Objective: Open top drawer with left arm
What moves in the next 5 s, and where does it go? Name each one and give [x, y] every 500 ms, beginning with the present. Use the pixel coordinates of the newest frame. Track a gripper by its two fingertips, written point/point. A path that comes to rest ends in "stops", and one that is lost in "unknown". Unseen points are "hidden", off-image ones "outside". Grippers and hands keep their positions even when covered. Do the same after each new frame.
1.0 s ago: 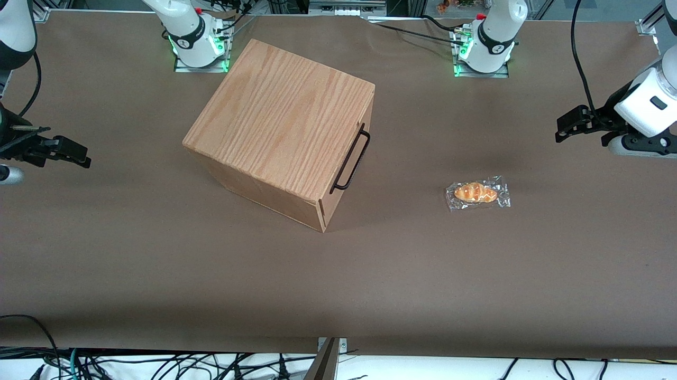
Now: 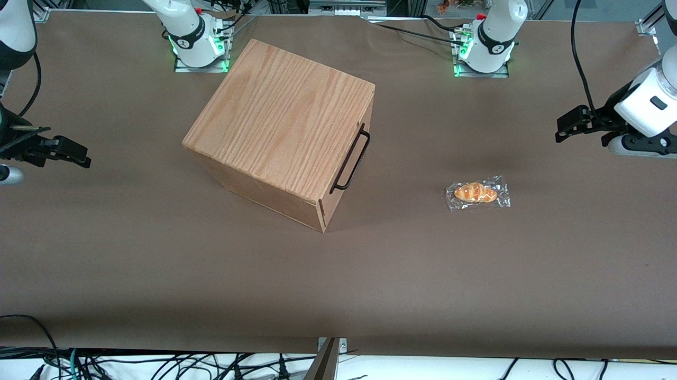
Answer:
gripper: [558, 138]/[600, 141] [558, 138]/[600, 141] [558, 138]/[600, 141] [530, 138]/[571, 143] [443, 134]/[477, 146] [383, 145]/[414, 160] [354, 150]/[383, 165] [352, 153]/[381, 169] [354, 157]/[382, 172] [357, 161]/[385, 176] [365, 164]/[393, 179]

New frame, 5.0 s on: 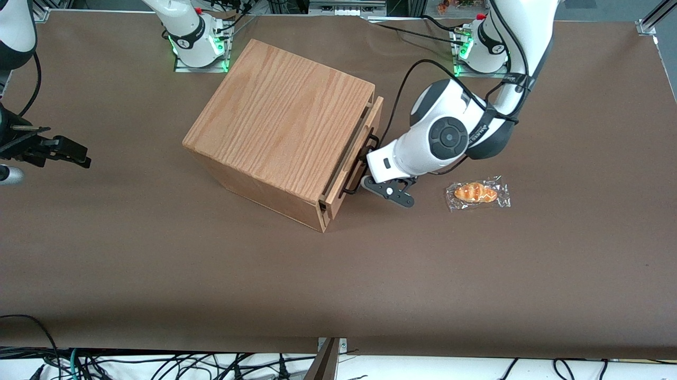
wooden top drawer with black handle: [303, 138] [327, 147] [352, 156] [361, 160] stops
gripper: [364, 164]/[392, 179] [388, 174]/[416, 187] [410, 181]/[439, 195] [422, 185]/[451, 198] [422, 185]/[451, 198] [423, 184]/[451, 198] [422, 177]/[452, 190] [444, 157]/[475, 172] [510, 149]/[549, 159] [534, 131]/[578, 140] [552, 140]/[593, 145]

